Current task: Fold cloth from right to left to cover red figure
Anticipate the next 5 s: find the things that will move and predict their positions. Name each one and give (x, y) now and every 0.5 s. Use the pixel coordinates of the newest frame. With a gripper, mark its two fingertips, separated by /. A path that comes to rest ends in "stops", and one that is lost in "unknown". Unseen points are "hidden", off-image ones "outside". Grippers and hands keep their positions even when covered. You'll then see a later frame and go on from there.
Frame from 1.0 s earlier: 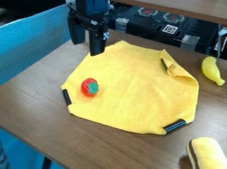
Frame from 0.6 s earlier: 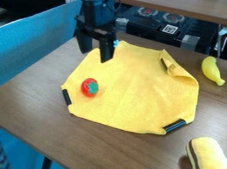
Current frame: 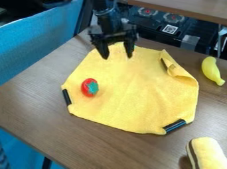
yellow cloth: (132, 88) (132, 88) (132, 88) (132, 88) (132, 88) (132, 88) (132, 88) (132, 88) (127, 90) (120, 93) (111, 93)
robot gripper: (106, 59)/(130, 58) (124, 60)/(148, 57) (142, 64)/(165, 61) (147, 64)/(171, 61) (153, 68)/(173, 66) (160, 69)/(175, 69) (164, 68)/(172, 68) (161, 59)/(166, 58) (130, 63)/(134, 62) (92, 71)/(97, 70) (63, 74)/(70, 73)

